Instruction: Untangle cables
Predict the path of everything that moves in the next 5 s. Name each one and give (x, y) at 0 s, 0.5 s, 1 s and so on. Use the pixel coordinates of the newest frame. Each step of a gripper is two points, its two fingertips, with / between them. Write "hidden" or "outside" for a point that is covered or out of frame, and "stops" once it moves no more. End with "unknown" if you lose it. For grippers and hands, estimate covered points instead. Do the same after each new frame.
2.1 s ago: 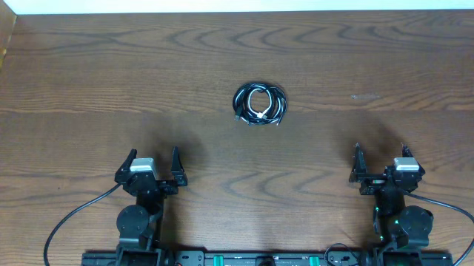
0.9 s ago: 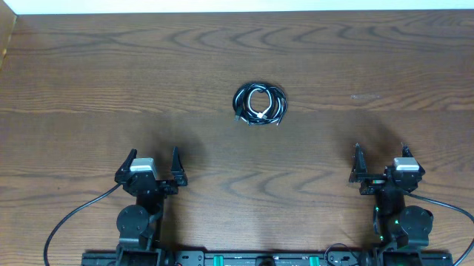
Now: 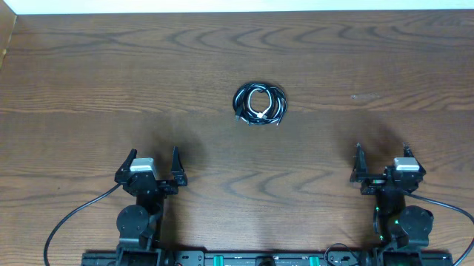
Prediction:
black cable: (260, 103) (260, 103) (260, 103) (260, 103) (260, 103) (261, 103) (265, 101) (268, 99) (271, 85) (270, 73) (267, 99)
white cable: (261, 104) (261, 104) (261, 104) (261, 104) (261, 104) (262, 104) (266, 104) (270, 103) (270, 93) (265, 83) (260, 99)
robot's left gripper: (138, 151)/(177, 149) (138, 150)/(177, 148) (121, 147)/(169, 152) (165, 143)/(202, 145) (179, 131)/(213, 128) (185, 130)/(216, 124) (187, 136)/(217, 127) (187, 137)/(217, 126) (192, 143)/(223, 130) (203, 144)/(235, 135) (203, 143)/(235, 134)
robot's right gripper: (360, 148)/(402, 147) (369, 139)/(417, 139) (360, 149)/(415, 132) (320, 132)/(346, 101) (311, 105)/(341, 103) (286, 88)/(314, 86) (269, 99)/(288, 97) (276, 99)/(276, 99) (277, 46)/(277, 46) (275, 13)/(275, 13) (286, 37)/(286, 37)

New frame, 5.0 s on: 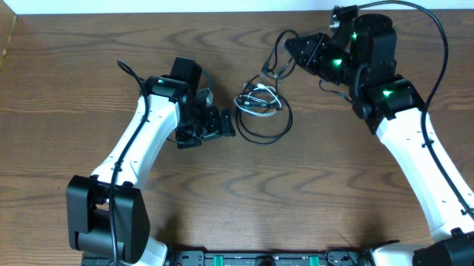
black cable: (267, 100) (270, 81) (267, 90) (261, 111) (251, 129) stops
white cable: (258, 100) (283, 75) (269, 98) (266, 101) (264, 113) (264, 114) (264, 114) (264, 113) stops
robot's left gripper: (203, 143)/(235, 134) (203, 142)/(235, 134) (204, 140)/(236, 131) (204, 139)/(236, 130) (204, 138)/(236, 130) (204, 138)/(236, 129) (204, 139)/(236, 130) (204, 139)/(236, 130) (204, 139)/(236, 130) (209, 135)/(240, 127) (237, 100)/(267, 101)
robot's right gripper: (286, 42)/(286, 42) (275, 10)/(275, 10) (258, 29)/(259, 30) (270, 73)/(281, 78) (282, 64)/(304, 73) (267, 103)/(284, 109) (267, 102)/(278, 106) (268, 103)/(268, 103) (270, 40)/(270, 40) (264, 52)/(294, 44) (298, 58)/(332, 65)

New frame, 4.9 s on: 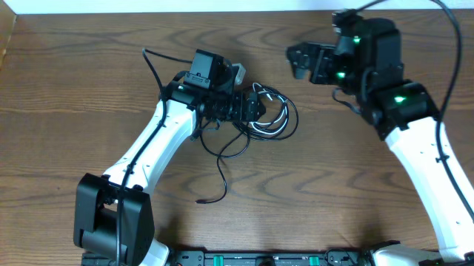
black cable: (247, 131) (247, 131) (247, 131) (257, 115) (267, 100) (261, 106) (278, 101) (283, 98) (252, 105) (244, 106) (242, 108)
white cable: (265, 110) (265, 110) (265, 110) (271, 93) (277, 76) (276, 76) (292, 66) (283, 71) (242, 87) (248, 76) (252, 68)
robot's left gripper: (235, 110)/(265, 111) (236, 97)/(264, 93) (257, 102)/(267, 100) (268, 101)/(269, 100) (272, 49)/(273, 49) (275, 41)/(276, 42) (256, 41)/(257, 41) (231, 9)/(232, 8) outside outside outside
robot's right gripper: (289, 52)/(323, 55) (305, 68)/(340, 76) (305, 69)/(340, 78) (306, 76)/(341, 84) (308, 80)/(344, 89) (283, 71)/(316, 76) (323, 84)/(323, 84) (326, 70)/(353, 81) (301, 68)/(329, 75) (250, 108)/(273, 97) (251, 106)/(273, 90)

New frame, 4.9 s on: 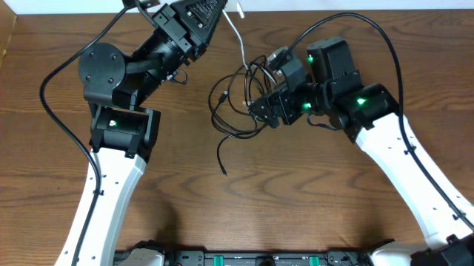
black cable: (241, 108) (242, 106) (270, 103) (288, 100) (286, 99) (278, 100) (278, 101) (278, 102) (277, 102) stops
white cable: (251, 68) (253, 68) (276, 75) (280, 75) (256, 69) (231, 71) (230, 71) (227, 69) (220, 65) (230, 81) (257, 66)
robot's left gripper: outside outside (229, 19)/(229, 19) (176, 73)/(177, 71) outside outside outside outside outside (141, 51)/(154, 30) (171, 59)/(193, 55)
robot's right gripper: (250, 108)/(273, 92) (256, 92)/(261, 89) (279, 72)/(279, 72) (385, 52)/(385, 52) (340, 71)/(340, 71) (295, 74)/(330, 70) (237, 83)/(263, 57) (217, 90)/(221, 85) (232, 66)/(232, 66) (236, 60)/(236, 60) (247, 20)/(247, 20)

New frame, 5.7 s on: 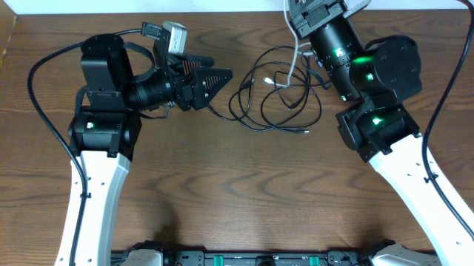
white cable: (296, 46) (275, 51) (256, 61) (250, 66) (259, 58) (265, 48) (253, 35) (212, 44) (183, 59) (195, 76) (228, 97)
robot's left gripper: (215, 61)/(231, 74) (236, 60)/(249, 81) (236, 46)/(254, 62) (242, 44)/(248, 50) (239, 42)/(240, 43) (223, 10)/(225, 11) outside outside outside (205, 6)/(206, 6) (229, 33)/(230, 33)
robot's right gripper: outside outside outside (225, 2)/(225, 2) (250, 6)/(250, 6) (297, 7)/(301, 14) (295, 24)/(314, 47) (304, 7)/(323, 24) (307, 42)/(309, 13) (301, 49)/(307, 40) (262, 64)/(278, 41)

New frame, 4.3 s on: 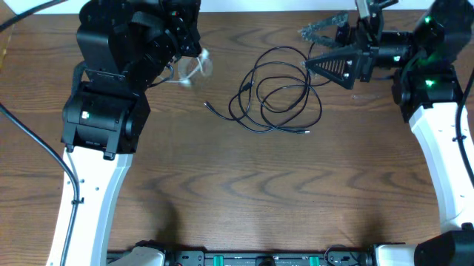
white cable: (184, 65) (213, 92) (240, 102) (244, 104) (245, 103) (232, 105) (246, 111) (238, 106) stops
robot's left gripper: outside (217, 26)/(219, 27) (237, 39)/(239, 39) (249, 42)/(250, 42) (256, 46)/(257, 46) (201, 59)/(207, 58) (184, 54)/(205, 49) (185, 73)/(213, 67) (187, 88)/(214, 85) (200, 106)/(224, 107) (207, 109)/(224, 110)
robot's right gripper: (307, 62)/(303, 37) (285, 51)/(302, 42) (239, 82)/(252, 49) (230, 77)/(241, 48) (235, 58)/(235, 58) (243, 56)/(243, 56) (243, 56)/(243, 56) (253, 41)/(258, 37) (274, 44)/(294, 43) stops

